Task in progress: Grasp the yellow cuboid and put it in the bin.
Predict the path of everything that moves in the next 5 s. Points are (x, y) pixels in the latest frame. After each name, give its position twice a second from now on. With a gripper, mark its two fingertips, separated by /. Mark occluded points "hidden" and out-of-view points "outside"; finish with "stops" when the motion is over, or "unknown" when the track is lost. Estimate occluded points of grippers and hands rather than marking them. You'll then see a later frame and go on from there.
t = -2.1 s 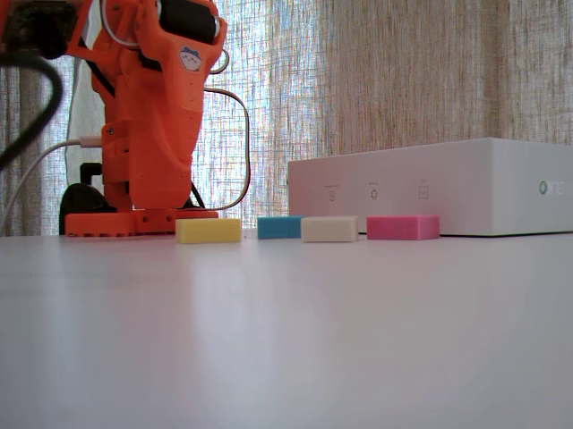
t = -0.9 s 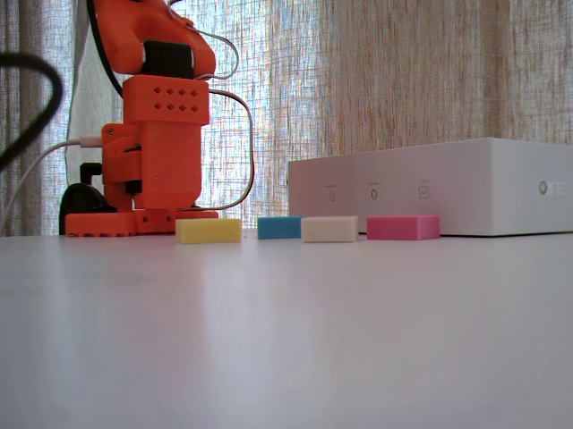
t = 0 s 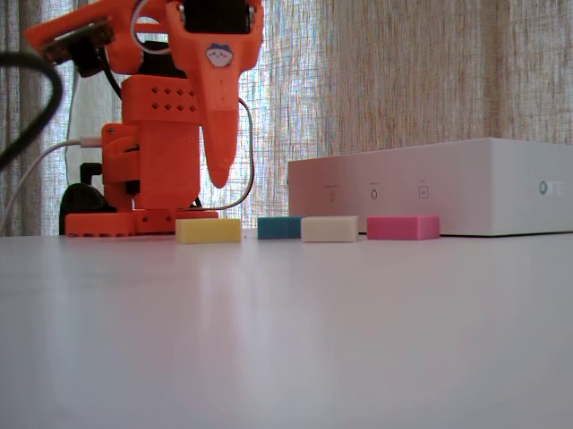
yellow cuboid: (209, 231) (209, 231) (208, 230) (227, 172) (305, 15) (404, 23) hidden hidden hidden hidden hidden
orange robot gripper: (219, 188)/(218, 182) (208, 235)/(208, 229) (212, 243)/(209, 237) (233, 177)/(228, 183) (310, 1)/(300, 36) (407, 4)/(391, 47) (420, 151)/(377, 161) (480, 159)/(380, 172) (396, 117)/(322, 136) (281, 102)/(247, 111) (196, 107)/(192, 109)

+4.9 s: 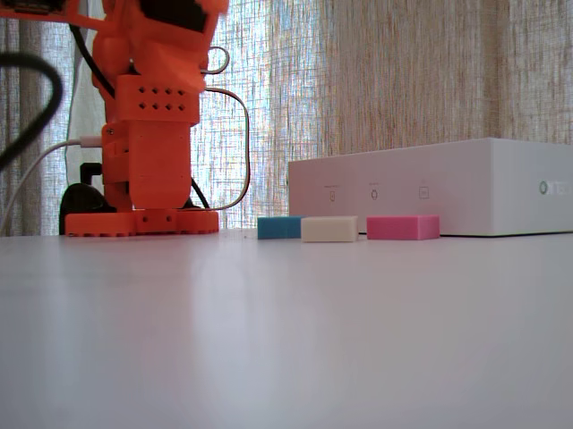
orange robot gripper: (197, 91)/(192, 93) (194, 151)/(191, 152) stops

